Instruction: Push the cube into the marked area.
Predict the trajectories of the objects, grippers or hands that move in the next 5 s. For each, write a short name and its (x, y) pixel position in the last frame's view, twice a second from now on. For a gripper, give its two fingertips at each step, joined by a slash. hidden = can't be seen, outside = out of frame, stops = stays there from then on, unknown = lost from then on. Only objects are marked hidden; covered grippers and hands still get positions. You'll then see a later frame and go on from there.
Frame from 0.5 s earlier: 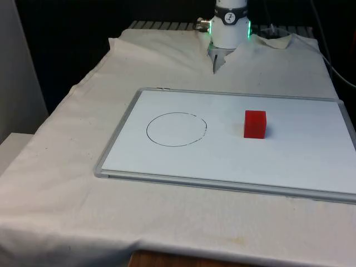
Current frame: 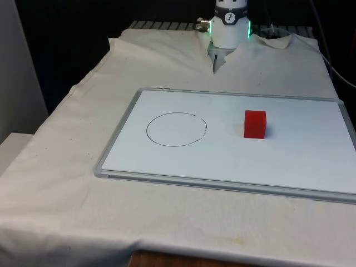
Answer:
red cube: (255, 124) (255, 124) (255, 124) (255, 124) (255, 124) (255, 124) (255, 124) (255, 124) (255, 124) (243, 124) (241, 123)
black robot gripper: outside outside (279, 36)/(283, 36) (288, 51)/(292, 51) (303, 79)/(307, 79) (313, 96)/(317, 96) (314, 110)/(318, 110) (300, 127)/(304, 127) (284, 137)/(287, 137) (264, 137)/(268, 137) (256, 130)/(259, 130)

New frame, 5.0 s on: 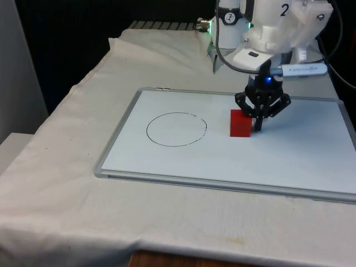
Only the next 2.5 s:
red cube: (241, 123) (222, 124) (203, 125) (191, 126) (184, 125) (182, 125)
black robot gripper: (256, 130)/(259, 130) (237, 132)/(240, 132) (218, 134)/(222, 134) (209, 134)/(212, 134) (205, 133)/(208, 133) (218, 132)/(222, 132)

